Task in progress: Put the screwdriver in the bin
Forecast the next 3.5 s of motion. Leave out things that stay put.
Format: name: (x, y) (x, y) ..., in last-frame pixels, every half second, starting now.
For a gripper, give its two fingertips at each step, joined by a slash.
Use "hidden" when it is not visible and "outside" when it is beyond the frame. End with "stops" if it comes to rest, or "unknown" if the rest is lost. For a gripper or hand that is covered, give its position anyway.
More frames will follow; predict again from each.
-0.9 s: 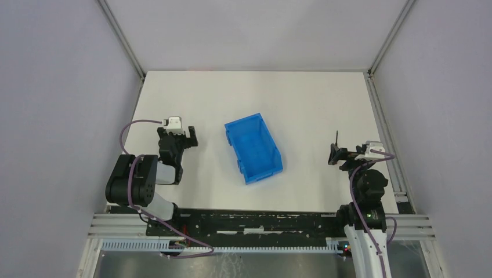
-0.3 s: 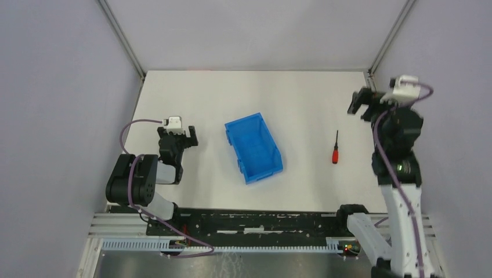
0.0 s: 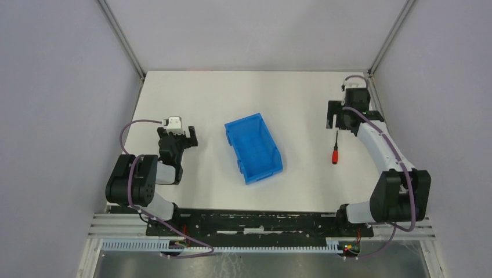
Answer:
red-handled screwdriver: (336, 147) (337, 147) (343, 128) (308, 129) (252, 154) (256, 157) stops
right gripper: (328, 127)/(343, 129) (333, 145)/(341, 146) (341, 134)/(346, 134) (306, 135)/(312, 135) (252, 161)/(258, 158) (253, 163)/(267, 158) (282, 145)/(296, 144) (305, 141)/(318, 142)

